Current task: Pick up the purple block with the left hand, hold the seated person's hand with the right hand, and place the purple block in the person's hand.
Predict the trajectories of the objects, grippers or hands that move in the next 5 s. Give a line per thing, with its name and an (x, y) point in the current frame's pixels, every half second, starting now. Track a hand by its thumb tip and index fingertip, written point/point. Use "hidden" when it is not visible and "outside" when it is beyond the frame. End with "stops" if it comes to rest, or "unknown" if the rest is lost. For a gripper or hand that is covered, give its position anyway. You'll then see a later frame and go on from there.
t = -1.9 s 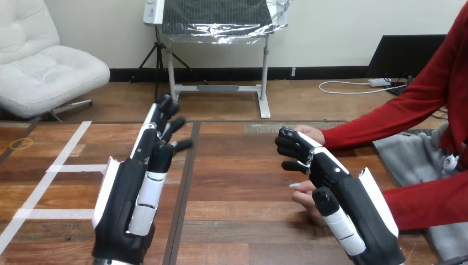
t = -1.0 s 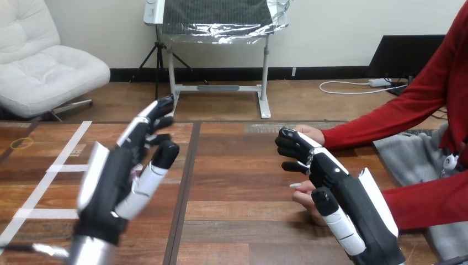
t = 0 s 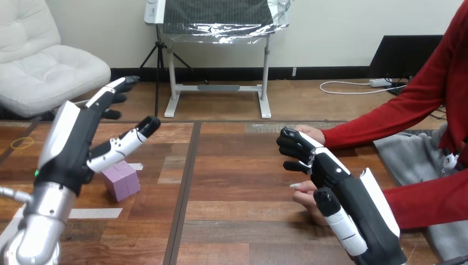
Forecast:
left robot hand: (156, 120)/(137, 78) (153, 121)/(133, 84) (155, 131)/(133, 94) (158, 141)/(137, 109) (155, 146)/(132, 118) (150, 154)/(126, 126) (145, 165)/(121, 136) (142, 176)/(117, 146) (137, 187)/(112, 156) (126, 199)/(109, 163) (121, 205)/(108, 167)

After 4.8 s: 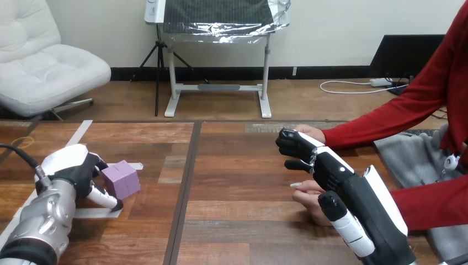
purple block: (121, 181) (121, 181) (121, 181) (121, 181) (121, 181) (121, 181) (121, 181) (124, 183) (126, 181) (126, 178) (128, 174)
left robot hand: (120, 206)/(107, 168) (123, 203)/(109, 167) (127, 201)/(112, 167) (131, 199)/(114, 166) (136, 195)/(114, 166) (142, 195)/(114, 167) (143, 195)/(119, 163) (142, 195)/(124, 163) (143, 191)/(127, 161) (145, 188)/(127, 158) (147, 184)/(129, 154)

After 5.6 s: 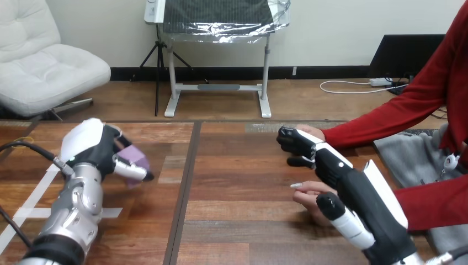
purple block: (132, 165) (140, 164) (148, 163) (155, 169) (161, 172) (162, 155) (159, 142) (159, 135) stops
left robot hand: (152, 177)/(132, 146) (162, 175)/(144, 145) (173, 174)/(155, 144) (181, 180)/(163, 150) (188, 183)/(168, 152) (190, 167)/(170, 135) (188, 153)/(165, 120) (188, 146)/(165, 112) (187, 146)/(165, 112) (187, 145)/(164, 110) (187, 143)/(164, 108)
right robot hand: (320, 197)/(279, 131) (316, 196)/(291, 134) (312, 195)/(303, 138) (321, 199)/(318, 140) (335, 203)/(334, 142) (351, 202)/(347, 143) (365, 201)/(352, 142) (372, 209)/(357, 150) (381, 226)/(367, 169) (382, 230)/(369, 175) (380, 231)/(369, 178)

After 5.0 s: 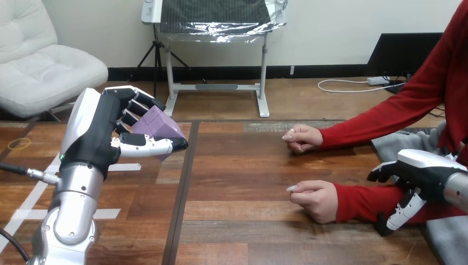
purple block: (157, 133) (157, 133) (159, 134) (158, 134) (157, 133) (156, 133) (156, 130) (156, 129) (158, 129) (163, 128) (169, 128)
left robot hand: (187, 143)/(164, 108) (187, 143)/(164, 108) (189, 145)/(165, 111) (188, 145)/(165, 111) (187, 144)/(164, 109) (186, 143)/(163, 108) (186, 140)/(162, 105) (186, 140)/(162, 104) (188, 139)/(165, 104) (193, 138)/(169, 103) (198, 139)/(174, 103)
right robot hand: (380, 231)/(369, 178) (374, 228)/(364, 176) (361, 223)/(352, 177) (358, 223)/(352, 175) (356, 221)/(352, 173) (354, 220)/(352, 170) (353, 219)/(352, 169) (352, 219)/(352, 169) (354, 220)/(353, 170) (355, 219)/(353, 168) (351, 213)/(351, 161)
human hand (nearer the camera) on the right: (287, 190)/(292, 199) (284, 190)/(289, 199) (283, 193)/(288, 201) (279, 195)/(285, 204) (277, 194)/(283, 203) (275, 193)/(281, 202) (274, 190)/(279, 198) (274, 188)/(279, 196) (275, 189)/(280, 197) (274, 191)/(280, 199) (270, 180)/(275, 193)

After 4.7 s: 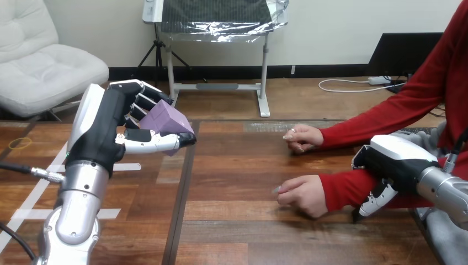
purple block: (165, 127) (171, 129) (178, 134) (185, 132) (198, 129) (213, 128) (226, 130) (231, 132) (236, 134) (239, 135) (240, 135)
left robot hand: (195, 138)/(172, 102) (200, 139)/(176, 104) (205, 143)/(183, 108) (212, 141)/(190, 107) (224, 137)/(202, 105) (239, 135)/(217, 104) (251, 136)/(230, 107) (257, 135)/(235, 109) (261, 137)/(238, 111) (264, 137)/(243, 112) (267, 137)/(249, 112)
right robot hand: (355, 218)/(353, 166) (349, 209)/(350, 158) (339, 197)/(342, 146) (331, 189)/(335, 136) (322, 183)/(326, 129) (312, 180)/(316, 126) (305, 180)/(310, 127) (304, 183)/(311, 130) (306, 185)/(312, 132) (308, 187)/(314, 135) (309, 189)/(316, 136)
human hand (nearer the camera) on the right: (273, 192)/(279, 201) (268, 171)/(272, 187) (265, 139)/(253, 169) (258, 121)/(238, 162) (247, 111)/(223, 160) (236, 108)/(217, 157) (231, 108)/(220, 153) (233, 110)/(224, 153) (237, 113)/(227, 154) (240, 115)/(230, 154) (242, 114)/(232, 154)

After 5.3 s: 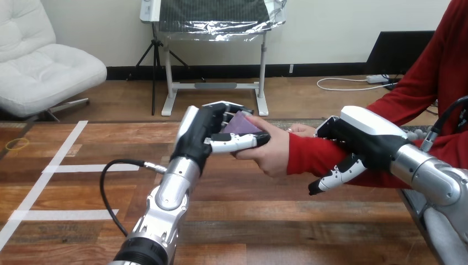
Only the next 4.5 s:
purple block: (241, 135) (242, 132) (245, 142) (245, 148) (248, 146) (259, 164) (274, 175) (290, 183) (297, 185) (295, 184)
left robot hand: (269, 137)/(253, 111) (276, 122)/(257, 97) (263, 102)/(254, 87) (239, 101)/(239, 99) (228, 112)/(229, 112) (224, 115)/(227, 114) (210, 129)/(219, 117) (193, 146)/(209, 120) (174, 161)/(199, 120) (165, 166)/(196, 117)
right robot hand: (309, 190)/(317, 137) (306, 194)/(315, 139) (298, 193)/(312, 144) (297, 192)/(302, 145) (294, 181)/(297, 141) (294, 169)/(300, 132) (292, 163)/(292, 114) (290, 158)/(280, 95) (294, 171)/(271, 91) (305, 196)/(271, 107)
human hand (nearer the camera) on the right: (244, 114)/(233, 154) (245, 111)/(232, 151) (247, 125)/(233, 159) (247, 128)/(234, 166) (250, 126)/(237, 163) (260, 143)/(249, 182) (277, 157)/(263, 191) (296, 168)/(277, 197) (305, 169)/(284, 198) (303, 166)/(283, 199)

